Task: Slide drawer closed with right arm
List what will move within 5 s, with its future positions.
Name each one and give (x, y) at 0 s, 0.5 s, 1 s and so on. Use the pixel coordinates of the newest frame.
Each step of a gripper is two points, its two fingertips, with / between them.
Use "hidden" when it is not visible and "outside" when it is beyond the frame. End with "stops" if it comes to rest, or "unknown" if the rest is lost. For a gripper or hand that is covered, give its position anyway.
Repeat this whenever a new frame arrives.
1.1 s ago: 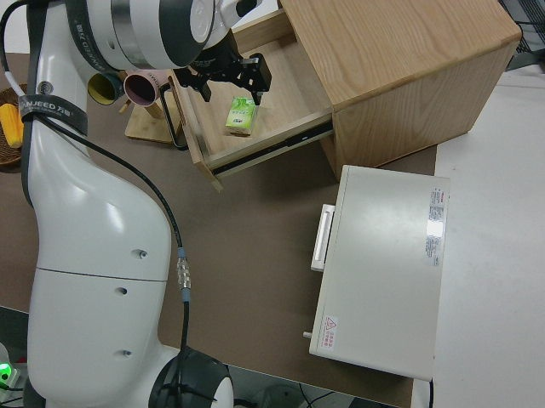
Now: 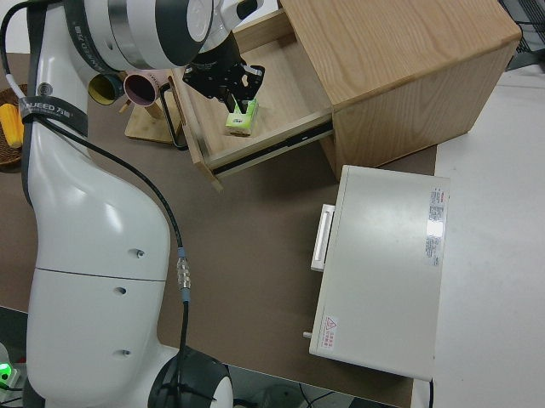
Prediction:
wooden drawer with black handle: (247, 99) (247, 99) (247, 99) (247, 99) (247, 99) (247, 99) (247, 99) (247, 99) (258, 95) (272, 89) (290, 81)
small green carton: (242, 116) (242, 116) (242, 116) (242, 116) (242, 116) (242, 116) (242, 116) (242, 116) (253, 111) (268, 105) (285, 98)
black robot gripper: (232, 111)/(244, 112) (202, 108)/(209, 108) (165, 106)/(170, 105) (129, 113)/(134, 109) (123, 127)/(128, 123) (135, 131)/(140, 127) (147, 135)/(152, 131) (160, 135)/(164, 131) (176, 130)/(180, 125) (193, 123)/(197, 119) (213, 117)/(217, 113)

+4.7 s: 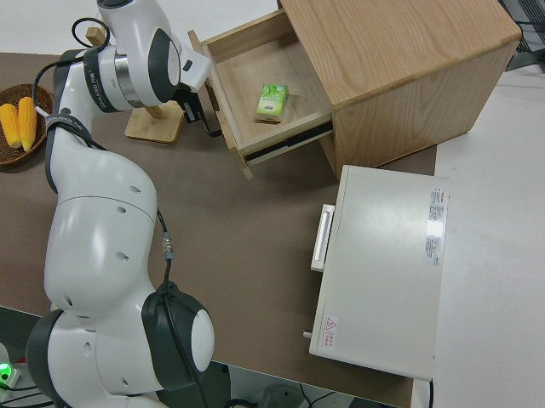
wooden drawer with black handle: (277, 87) (296, 79) (315, 71) (334, 63) (358, 53) (364, 51) (367, 49) stops
small green carton: (272, 103) (292, 95) (311, 87) (329, 80) hidden hidden hidden hidden hidden hidden hidden
black robot gripper: (198, 121)/(203, 116) (220, 115)/(224, 111) (241, 110)/(245, 106) (262, 105)/(266, 101) (283, 100)/(288, 96) (288, 99)/(293, 95) (291, 98)/(295, 94) (285, 97)/(290, 92) (271, 95)/(276, 89) (258, 96)/(263, 91) (246, 105)/(251, 102)

